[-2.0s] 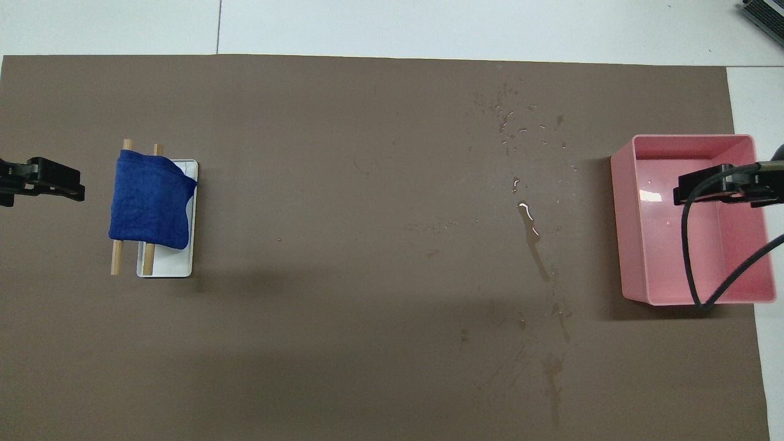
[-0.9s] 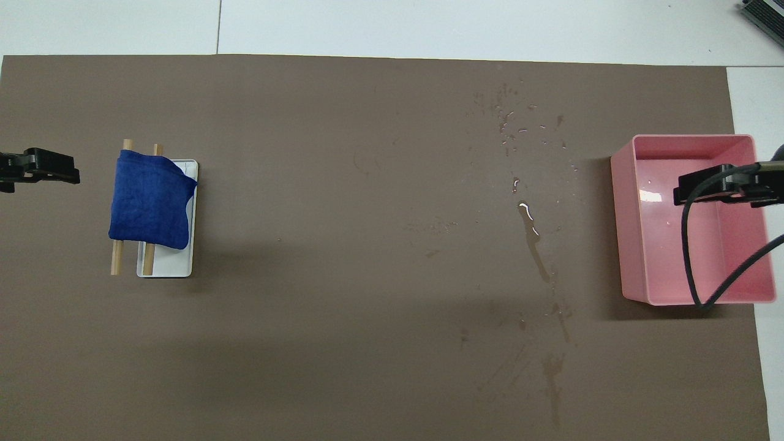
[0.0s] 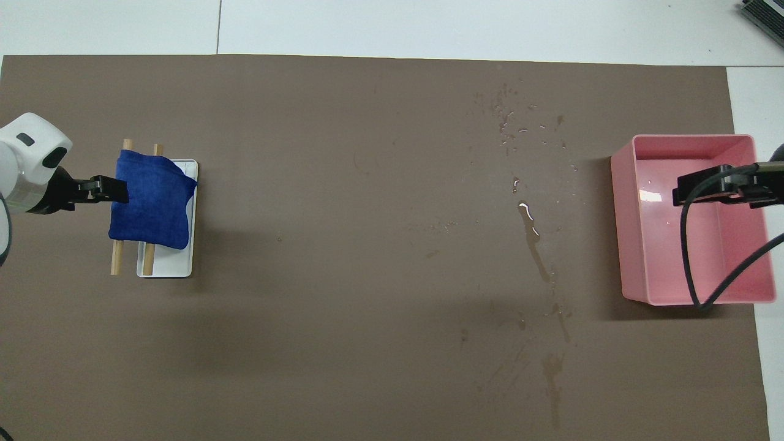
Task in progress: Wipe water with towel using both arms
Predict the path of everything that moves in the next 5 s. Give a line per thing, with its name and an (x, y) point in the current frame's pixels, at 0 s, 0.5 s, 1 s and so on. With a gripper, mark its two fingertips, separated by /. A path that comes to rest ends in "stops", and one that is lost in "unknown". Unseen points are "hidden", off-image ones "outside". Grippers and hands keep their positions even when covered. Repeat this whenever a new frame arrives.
robot's left gripper: (122, 198)/(71, 206) (135, 210)/(89, 216) (137, 210)/(100, 215) (137, 215)/(115, 218) (126, 216)/(109, 218) (123, 215)/(106, 217) (135, 212)/(84, 219) (133, 216)/(97, 221) (117, 217)/(112, 217) (116, 217)/(113, 218) (106, 213)/(103, 214)

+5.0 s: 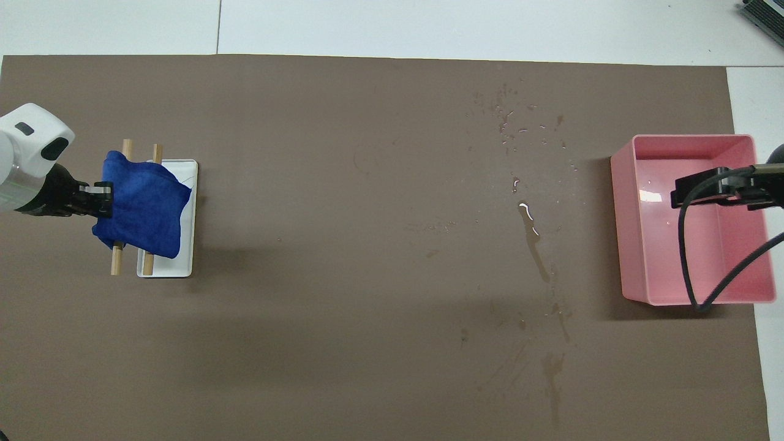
blue towel: (142, 205) (148, 206) (186, 212) (235, 225) (284, 227) (347, 218) (376, 231) (396, 220) (403, 209) (403, 212) (409, 205)
robot's left gripper: (106, 213)/(102, 213) (121, 204)/(117, 206) (168, 211)/(164, 213) (219, 221)/(217, 224) (292, 216)/(291, 220) (318, 202)/(319, 206) (354, 207)/(355, 211) (373, 201)/(375, 205) (377, 195)/(378, 199) stops
robot's right gripper: (748, 201)/(676, 200) (748, 202)/(676, 200) (713, 207)/(644, 196) (634, 220)/(580, 180) (523, 233)/(488, 168) (468, 229)/(448, 159) (427, 231)/(415, 164) (420, 238)/(411, 174) (413, 240)/(404, 179) (398, 221)/(395, 202) (406, 201)/(405, 195)

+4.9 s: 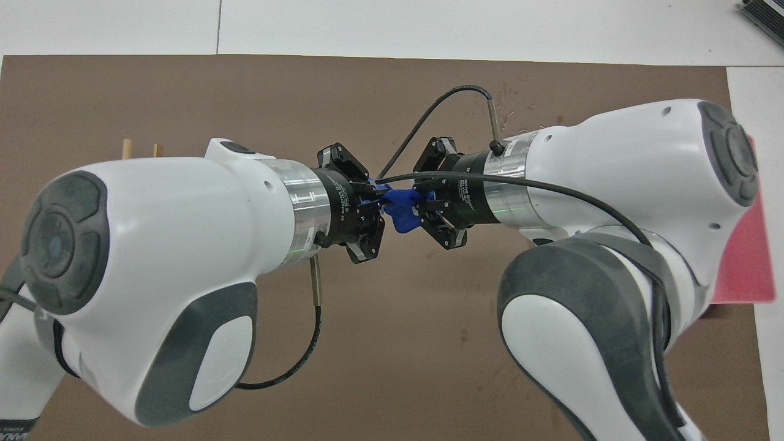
blue towel: (404, 207) (441, 190) (478, 173) (515, 156) (533, 147) (523, 162) (521, 198) (523, 229) (528, 266) (531, 303) (538, 340)
robot's left gripper: (380, 194)/(382, 198) (371, 176)/(383, 218) (343, 191)/(330, 257) (244, 193)/(204, 245) (126, 204)/(64, 233) (47, 224)/outside (30, 218)/outside (33, 219)/outside stops
robot's right gripper: (404, 204)/(403, 197) (441, 179)/(440, 173) (512, 151)/(510, 146) (529, 144)/(525, 141) (544, 146)/(541, 143) (530, 187)/(527, 184) (532, 224)/(529, 221) (539, 252)/(535, 249) (546, 293)/(542, 291) (553, 328)/(549, 325) (560, 366)/(556, 363)

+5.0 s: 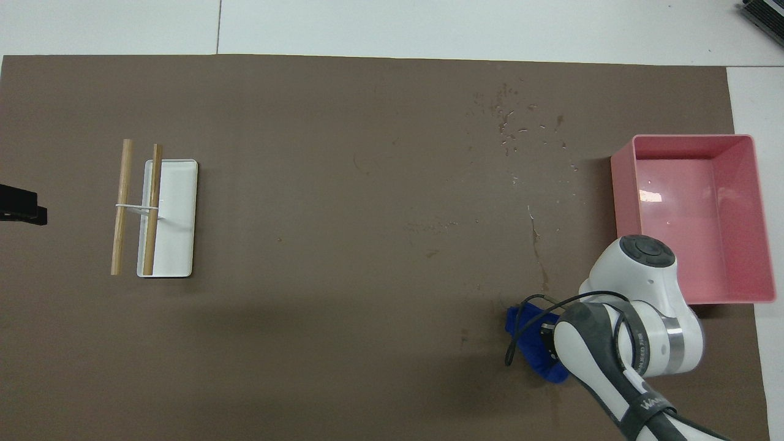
blue towel: (538, 341) (539, 372) (530, 393) (541, 400) (559, 390) (589, 340) (664, 278) (692, 221) (691, 212) (671, 222) (671, 223)
robot's left gripper: (37, 218)/outside (43, 214)/outside (41, 214)/outside (41, 214)/outside (42, 215)/outside (48, 217)/outside (52, 218)/outside stops
robot's right gripper: (560, 366)/(556, 364) (562, 400)/(558, 398) (561, 422)/(556, 420) (587, 415)/(582, 413) (592, 409)/(588, 407) (623, 341)/(617, 339) (693, 286)/(687, 284) (721, 219)/(716, 217) (706, 211)/(701, 210) (685, 230)/(670, 224) (737, 228)/(689, 210)

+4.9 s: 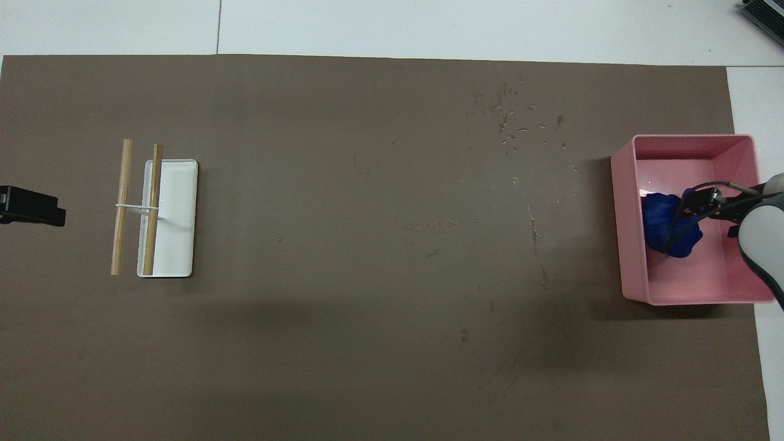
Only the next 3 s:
robot's right gripper: (731, 231)/(685, 212) (774, 208)/(716, 191) (774, 192)/(704, 178) (759, 193)/(689, 179) (763, 198)/(692, 185) (769, 210)/(695, 197) (776, 216)/(702, 205)

